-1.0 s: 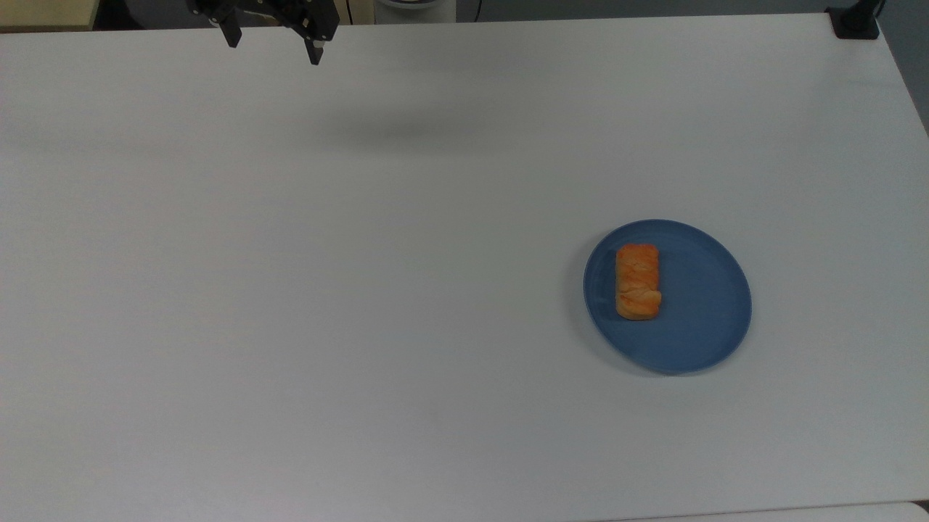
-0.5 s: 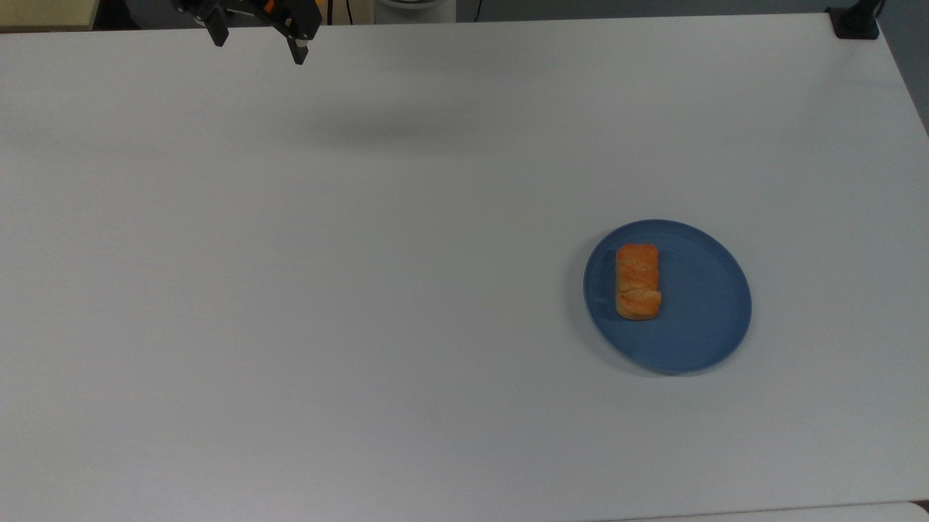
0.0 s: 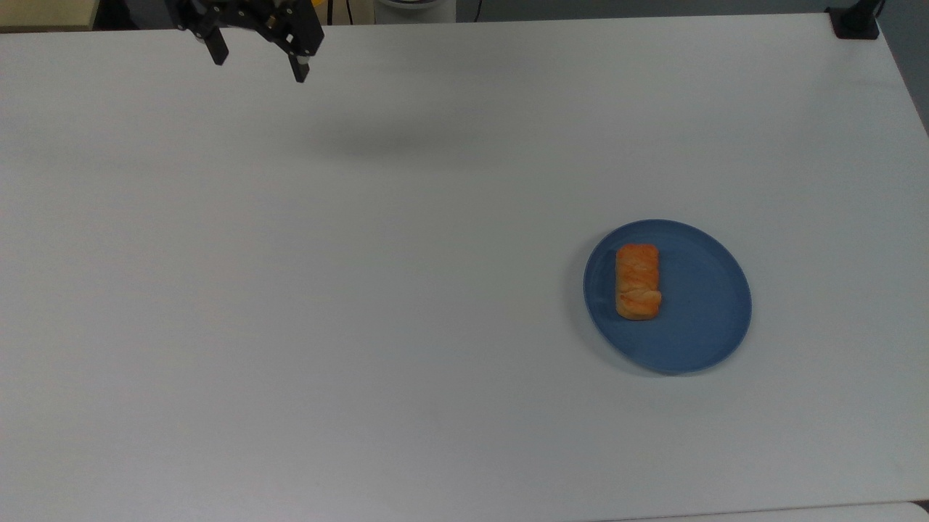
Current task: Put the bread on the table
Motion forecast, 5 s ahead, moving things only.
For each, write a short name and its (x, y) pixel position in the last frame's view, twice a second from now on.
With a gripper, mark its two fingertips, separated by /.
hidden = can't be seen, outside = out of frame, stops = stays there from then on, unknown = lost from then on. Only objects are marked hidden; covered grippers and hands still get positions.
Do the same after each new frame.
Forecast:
golden-brown bread: (637, 281) (637, 281) (637, 281) (637, 281) (637, 281) (637, 281) (640, 281) (644, 281) (647, 265) (568, 194) (415, 106)
gripper: (231, 65)/(303, 81) (369, 125)/(442, 139) (533, 187)/(605, 200) (597, 227)/(666, 242) (602, 263)/(669, 277) (609, 270)/(671, 282) (616, 279)/(662, 287) (643, 282)/(655, 284) (650, 273)/(660, 275) (565, 198)/(575, 200) (410, 109)/(420, 110)

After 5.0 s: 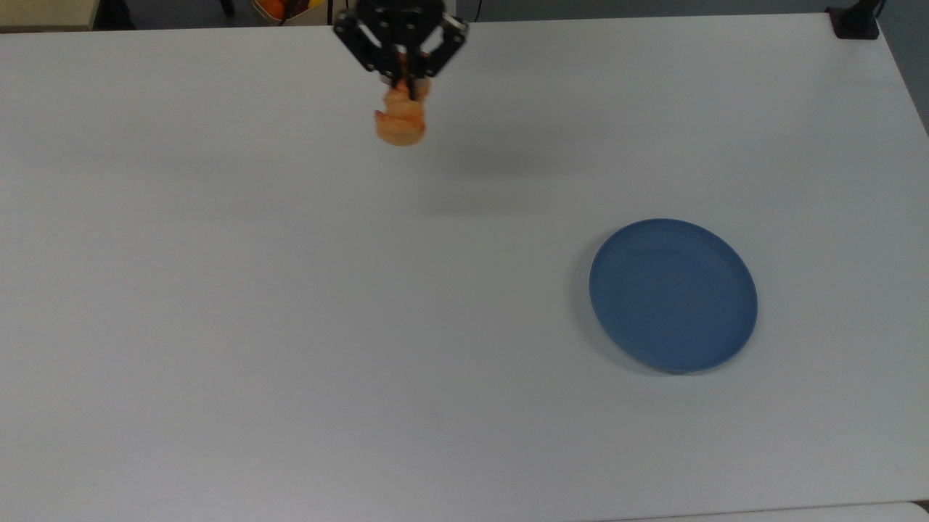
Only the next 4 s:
golden-brown bread: (404, 100) (340, 107) (341, 130) (345, 143) (361, 160) (367, 162) stops
gripper: (401, 105)/(411, 106) (337, 109)/(346, 109) (335, 129)/(344, 128) (339, 142)/(347, 142) (362, 162)/(369, 162) (354, 165)/(377, 165) (334, 161)/(392, 162) (318, 153)/(378, 155) (269, 67)/(339, 76)

